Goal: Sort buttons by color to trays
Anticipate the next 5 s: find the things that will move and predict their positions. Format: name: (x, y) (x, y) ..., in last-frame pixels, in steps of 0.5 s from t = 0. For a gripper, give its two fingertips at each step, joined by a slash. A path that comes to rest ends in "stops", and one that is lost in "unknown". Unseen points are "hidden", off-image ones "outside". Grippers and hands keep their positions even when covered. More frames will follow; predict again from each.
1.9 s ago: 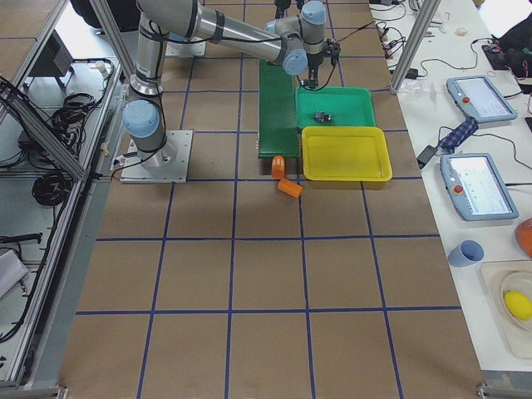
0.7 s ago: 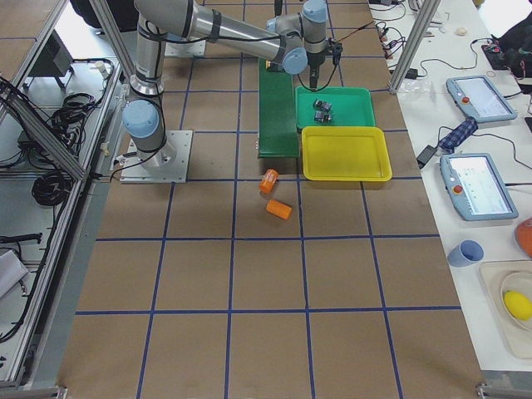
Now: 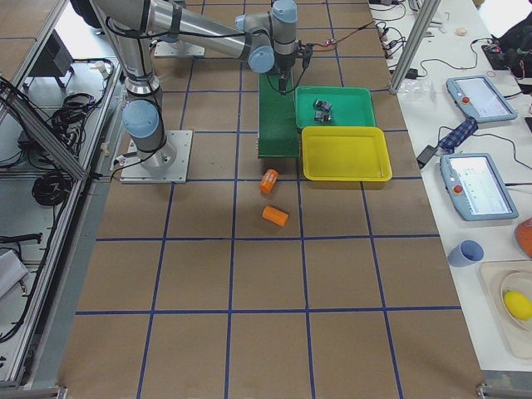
yellow push button: (273, 70) (273, 72) (274, 74) (274, 77) (274, 79) (274, 81) (274, 84) (274, 86) (283, 84) (305, 106) (320, 130)
robot's right gripper: (285, 80)/(281, 95) (277, 76)/(273, 91) (278, 75)/(274, 91) (279, 78)/(275, 93) (282, 79)/(279, 94) (284, 78)/(281, 93) (283, 77)/(281, 92) (280, 86)/(279, 93) (286, 80)/(285, 85) (309, 99)/(310, 105) (327, 129)/(328, 135)

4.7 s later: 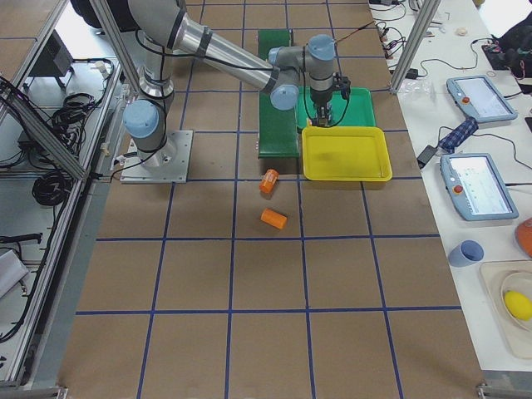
yellow push button: (317, 122) (322, 136) (327, 149) stops
yellow push button: hidden hidden (274, 68) hidden hidden (274, 76) (274, 78) (274, 81) (274, 84) (276, 85) (282, 83)
robot's right gripper: (319, 116)/(320, 121) (330, 134)/(330, 140) (329, 135)/(330, 148) (313, 112)/(313, 129) (288, 86)/(286, 103) (279, 78)/(277, 94) (280, 76)/(279, 91) (280, 74)/(280, 87) (278, 75)/(278, 89) (277, 83)/(277, 92) (286, 85)/(286, 89)

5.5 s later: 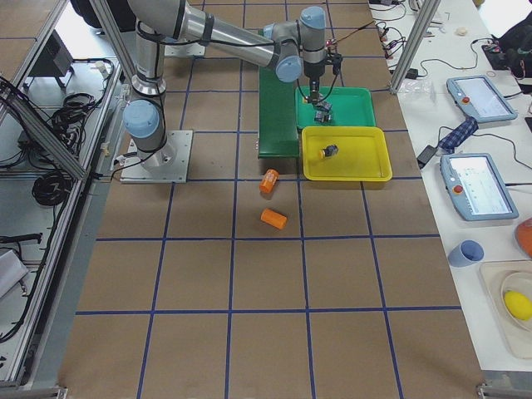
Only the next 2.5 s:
yellow push button: (312, 100) (319, 112) (327, 125) (334, 137) stops
robot's right gripper: (318, 102)/(317, 107) (336, 123)/(337, 128) (333, 120)/(335, 131) (315, 94)/(316, 109) (276, 66)/(275, 81) (249, 56)/(247, 72)

